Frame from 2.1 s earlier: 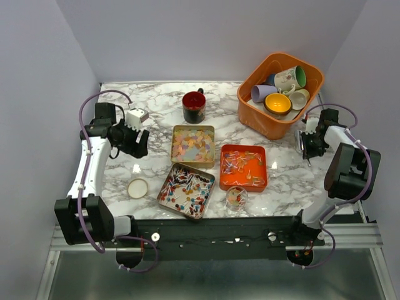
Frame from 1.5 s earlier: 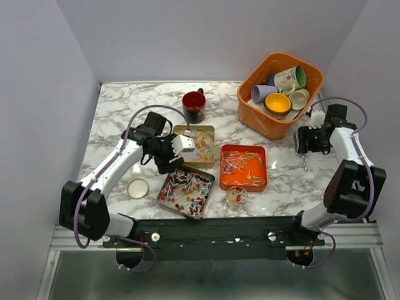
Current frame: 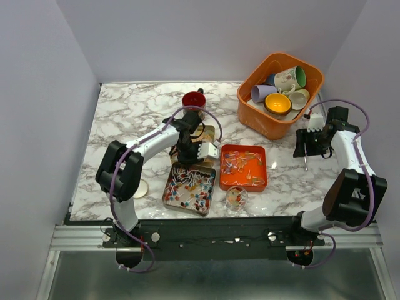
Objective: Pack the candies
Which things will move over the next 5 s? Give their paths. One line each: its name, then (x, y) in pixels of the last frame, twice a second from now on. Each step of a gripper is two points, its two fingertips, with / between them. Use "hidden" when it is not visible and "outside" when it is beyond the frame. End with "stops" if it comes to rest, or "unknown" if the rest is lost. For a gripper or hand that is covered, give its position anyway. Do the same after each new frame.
gold tin of pastel gummies: (193, 146) (186, 142) (166, 131) (158, 111) stops
metal tin of lollipops: (189, 189) (185, 182) (169, 169) (167, 144) stops
orange tray of lollipops: (243, 167) (243, 167) (243, 167) (243, 167) (243, 167) (243, 167) (243, 167) (243, 166) (242, 160) (241, 156) (241, 156)
round gold jar lid: (138, 188) (138, 188) (136, 188) (136, 188) (136, 188) (136, 188) (135, 188) (134, 187) (134, 187) (144, 175) (169, 144)
robot's left gripper: (190, 163)/(189, 166) (176, 162)/(176, 162) (157, 151)/(157, 151) (153, 128)/(153, 128) (147, 105)/(154, 117) (119, 162)/(126, 171) (121, 177)/(126, 183) (124, 177)/(129, 181) (128, 181)/(130, 183) (132, 180)/(132, 180) (159, 129)/(159, 129)
robot's right gripper: (294, 156)/(306, 154) (294, 155)/(306, 154) (293, 155)/(305, 154) (294, 155)/(306, 154) (295, 149)/(308, 146) (254, 156)/(255, 154) (240, 153)/(240, 152) (240, 147)/(240, 146) (231, 124)/(231, 123) (229, 115)/(234, 106) (216, 116)/(218, 111)

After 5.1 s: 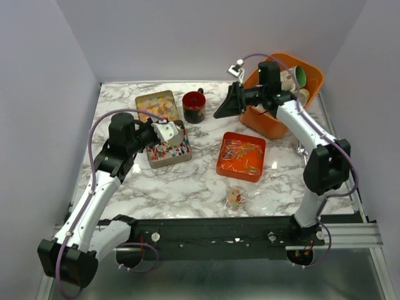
round gold jar lid: (176, 136) (199, 138) (205, 133) (207, 131) (208, 132) (208, 132) (209, 132) (211, 131) (212, 131) (212, 129) (215, 115)
robot's left gripper: (167, 124)/(167, 124) (193, 128)/(193, 128) (200, 123)/(200, 123) (202, 122)/(202, 122) (203, 121)/(203, 121) (204, 121)/(204, 121) (204, 122)/(204, 122) (205, 123)/(205, 123) (206, 122)/(206, 122) (206, 118)/(208, 122) (187, 104)/(196, 124)
robot's right gripper: (216, 116)/(214, 116) (211, 120)/(209, 125) (208, 126)/(206, 133) (207, 128)/(205, 134) (207, 126)/(205, 135) (207, 126)/(205, 134) (207, 125)/(205, 136) (207, 125)/(205, 137) (207, 125)/(205, 135) (207, 125)/(205, 133) (214, 115)/(210, 121)

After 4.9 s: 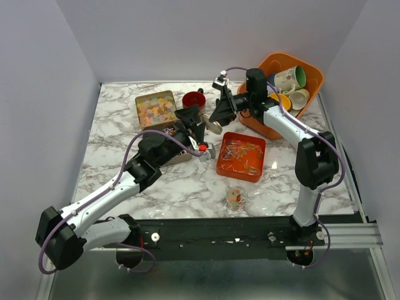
round gold jar lid: (212, 124) (221, 91) (222, 66) (228, 102) (233, 177) (235, 196) stops
robot's left gripper: (198, 106)/(205, 123) (169, 102)/(184, 121) (163, 101)/(180, 119) (161, 107)/(179, 124) (162, 125)/(181, 140) (154, 125)/(174, 139) (151, 125)/(171, 138) (148, 125)/(169, 137) (160, 131)/(179, 145) (196, 174)/(204, 194) (213, 193)/(218, 214)
robot's right gripper: (210, 121)/(207, 128) (220, 92)/(216, 95) (221, 69)/(215, 61) (223, 80)/(232, 65) (236, 188)/(233, 169) (241, 204)/(234, 185) (238, 205)/(231, 186) (239, 206)/(230, 186) (245, 205)/(238, 184) (260, 205)/(257, 184) (259, 162)/(273, 145)

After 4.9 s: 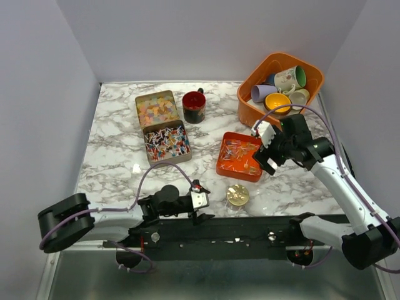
round gold jar lid: (238, 194) (238, 194) (241, 192) (245, 191) (247, 191) (244, 193) (240, 195) stops
glass jar of candies: (236, 199) (236, 199) (240, 197) (244, 194) (245, 195) (243, 197) (240, 198) stops
robot's left gripper: (210, 193)/(215, 214) (223, 196)/(226, 216) (231, 195)/(235, 215) (237, 187)/(245, 204) (244, 186)/(250, 204) (239, 190)/(245, 208) stops
robot's right gripper: (261, 166)/(273, 148) (256, 157)/(271, 144) (258, 162)/(273, 149) (259, 172)/(272, 157) (261, 182)/(269, 165) (260, 192)/(257, 175) (248, 205)/(240, 189) (245, 204)/(239, 189) (238, 201)/(234, 189) (237, 200)/(233, 187) (242, 201)/(238, 188)

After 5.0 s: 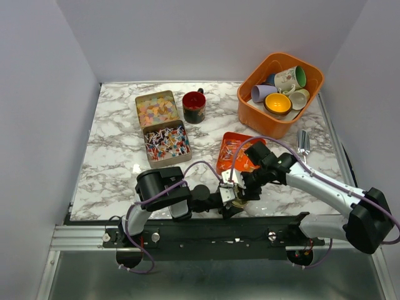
robot's right gripper: (242, 201)/(238, 188) (240, 202)/(236, 189) (244, 200)/(240, 187) (256, 194)/(252, 173) (249, 194)/(241, 175) (247, 203)/(237, 186) (260, 212)/(251, 192) (248, 196)/(243, 175) (241, 198)/(233, 179) (248, 203)/(240, 183) (253, 208)/(248, 187)

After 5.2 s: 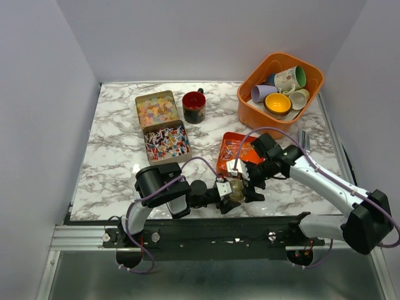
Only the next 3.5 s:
round gold jar lid: (236, 189) (236, 189) (236, 189) (236, 188) (231, 193) (230, 190) (230, 185) (230, 181)
glass jar of candies: (235, 194) (235, 194) (235, 194) (236, 193) (231, 197) (230, 194) (230, 190) (230, 186)
robot's left gripper: (234, 185)/(240, 202) (234, 185)/(239, 202) (234, 184)/(240, 202) (234, 184)/(239, 201) (227, 188)/(232, 207) (224, 184)/(228, 204) (211, 173)/(217, 194) (185, 138)/(200, 156)
robot's right gripper: (245, 201)/(240, 180) (238, 198)/(232, 179) (243, 201)/(236, 180) (252, 207)/(246, 186) (246, 191)/(245, 170) (241, 180)/(242, 160) (242, 173)/(245, 152) (278, 129)/(298, 126)

